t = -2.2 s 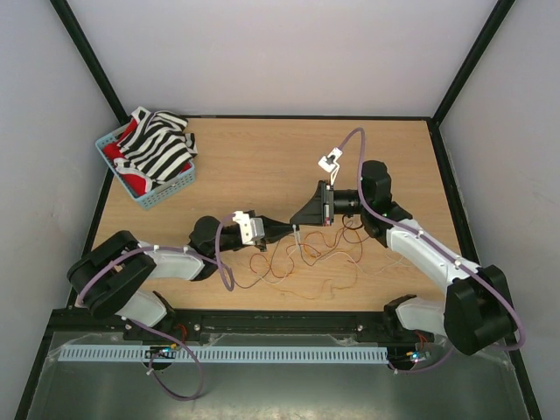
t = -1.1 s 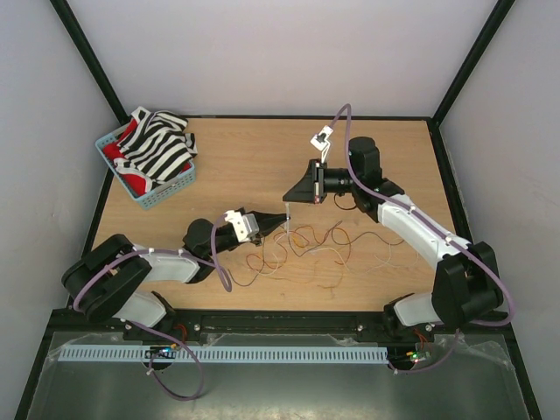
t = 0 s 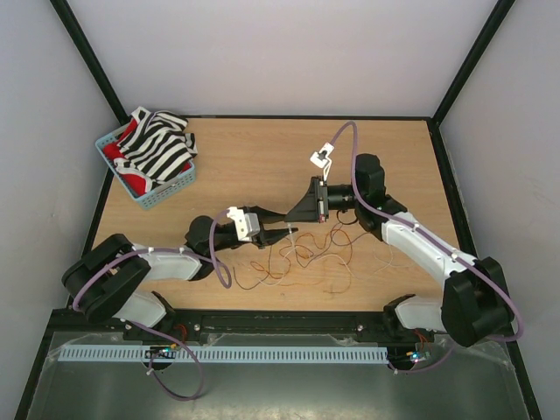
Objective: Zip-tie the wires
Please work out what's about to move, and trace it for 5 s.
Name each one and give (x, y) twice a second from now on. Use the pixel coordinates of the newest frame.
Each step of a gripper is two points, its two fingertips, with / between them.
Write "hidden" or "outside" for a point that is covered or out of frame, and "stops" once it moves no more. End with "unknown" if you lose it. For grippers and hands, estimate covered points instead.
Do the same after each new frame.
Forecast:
robot's left gripper: (296, 217)/(298, 227) (294, 223)/(294, 224) (290, 216)/(290, 217) (293, 218)/(293, 219) (293, 217)/(296, 228) (295, 214)/(297, 221) (294, 218)/(294, 219) (293, 215)/(293, 216) (297, 222)/(298, 223) (302, 231)/(302, 232) (296, 224)/(296, 225)
robot's right gripper: (284, 219)/(284, 219) (283, 215)/(283, 215) (282, 201)/(282, 201) (283, 198)/(283, 198) (288, 209)/(288, 209) (289, 212)/(289, 212) (288, 209)/(288, 209) (284, 201)/(284, 201) (284, 200)/(284, 200) (289, 194)/(289, 194) (300, 191)/(305, 184)

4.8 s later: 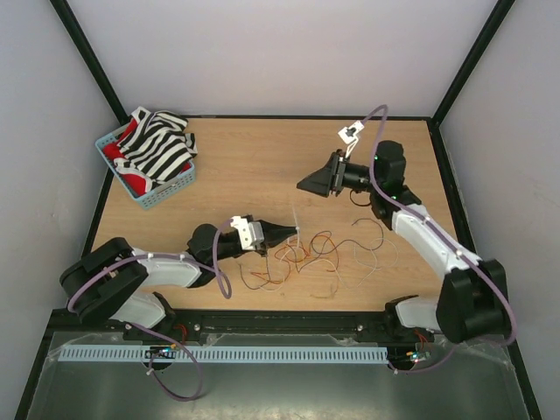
white zip tie: (297, 229) (295, 226) (296, 227) (294, 223) (291, 216) (290, 216) (293, 219) (293, 218) (293, 216) (292, 210) (290, 201)
robot's left gripper: (298, 227)/(299, 228) (297, 227)/(297, 228) (297, 228)/(297, 228) (296, 224)/(296, 225) (294, 222)/(295, 223) (281, 213)/(288, 229) (282, 210)/(289, 225) (296, 217)/(298, 223) stops
robot's right gripper: (297, 185)/(301, 181) (296, 209)/(301, 204) (289, 217)/(290, 216) (285, 208)/(285, 208) (281, 194)/(281, 194) (285, 205)/(285, 205) (287, 205)/(287, 205) (286, 206)/(286, 206) (286, 205)/(286, 205) (284, 198)/(284, 198) (284, 188)/(284, 188)

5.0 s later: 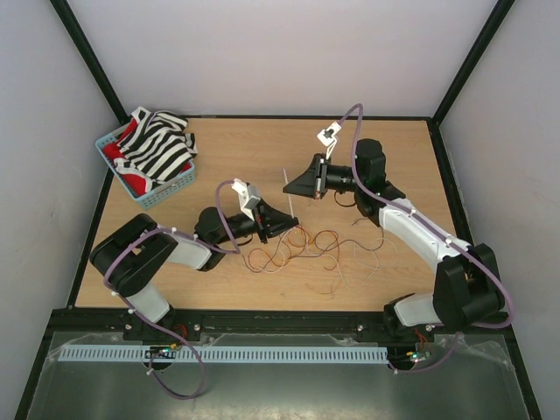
white zip tie: (290, 200) (292, 196) (292, 193) (285, 190) (277, 168) (276, 161) (275, 161) (274, 161) (266, 159) (254, 156) (252, 157)
bundle of thin coloured wires: (311, 249) (311, 249) (311, 249) (310, 248) (305, 236) (301, 233) (297, 234) (296, 234) (292, 233) (287, 231) (285, 231)
robot's left gripper: (298, 221)/(299, 222) (298, 225)/(299, 226) (298, 226)/(298, 227) (289, 224)/(290, 225) (285, 203)/(285, 203) (282, 197)/(282, 198) (280, 200)/(281, 201) (280, 199)/(280, 199) (273, 198)/(273, 198) (262, 193)/(263, 194) (260, 194)/(260, 194)
robot's right gripper: (284, 187)/(284, 187) (287, 178)/(287, 178) (291, 173)/(291, 173) (309, 166)/(316, 158) (319, 207)/(337, 192) (315, 233)/(328, 221) (297, 235)/(309, 220) (290, 231)/(295, 222) (296, 225)/(296, 225) (314, 216)/(314, 216) (313, 222)/(320, 217)

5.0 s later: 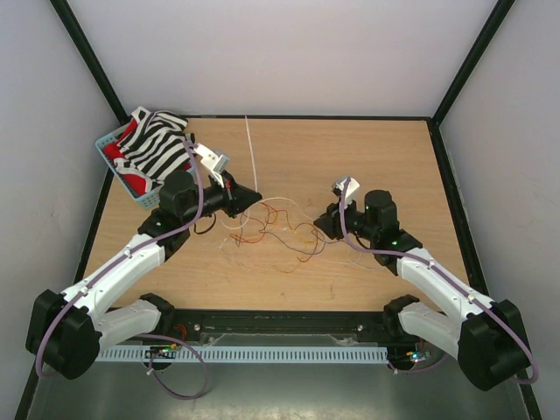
robot's right gripper: (314, 222)/(319, 217) (297, 214)/(302, 207) (277, 219)/(279, 211) (272, 217)/(273, 213) (270, 216)/(270, 216) (273, 214)/(273, 214) (289, 212)/(289, 212) (303, 212)/(303, 212) (310, 211)/(310, 211) (311, 213)/(311, 213) (301, 223)/(303, 218)

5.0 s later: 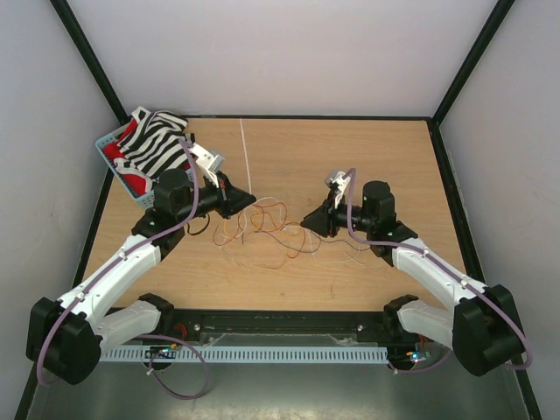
white zip tie: (246, 158) (247, 158) (247, 157) (248, 157) (254, 160) (259, 160) (251, 157) (243, 153) (240, 151) (237, 150) (235, 150)
robot's left gripper: (254, 196)/(255, 197) (255, 197)/(255, 197) (255, 197)/(256, 197) (257, 197)/(257, 197) (262, 200)/(262, 200) (266, 200)/(266, 201) (257, 193)/(257, 194) (253, 191)/(253, 192) (251, 190)/(251, 190) stops
robot's right gripper: (301, 223)/(303, 218) (278, 231)/(279, 227) (267, 233)/(267, 231) (260, 230)/(261, 226) (257, 223)/(260, 215) (257, 219)/(259, 215) (269, 220)/(269, 220) (287, 219)/(287, 219) (301, 221)/(301, 221) (314, 217)/(314, 217) (328, 216)/(328, 216)

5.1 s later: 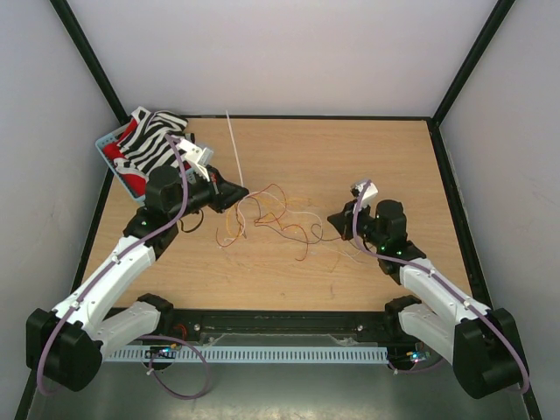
white zip tie: (235, 150) (235, 150) (235, 150) (236, 151) (236, 151) (236, 151) (236, 151) (236, 151) (241, 155) (247, 158) (252, 161)
bundle of thin coloured wires: (279, 222) (278, 223) (276, 224) (275, 224) (275, 224) (275, 224) (274, 224) (274, 225) (279, 229) (283, 232) (285, 234)
robot's left gripper: (247, 189)/(247, 190) (247, 189)/(247, 189) (247, 189)/(247, 190) (247, 190)/(248, 190) (247, 190)/(248, 190) (247, 190)/(248, 190) (248, 190)/(248, 190) (248, 191)/(248, 191) (251, 194)/(252, 195) (255, 199)/(256, 199) (261, 203)/(261, 203)
robot's right gripper: (328, 217)/(328, 217) (323, 223)/(324, 222) (298, 224)/(305, 214) (262, 220)/(270, 211) (254, 215)/(258, 209) (264, 211)/(264, 211) (275, 217)/(275, 217) (274, 222)/(280, 217) (260, 182)/(270, 173) (249, 187)/(257, 180) (249, 184)/(249, 183)

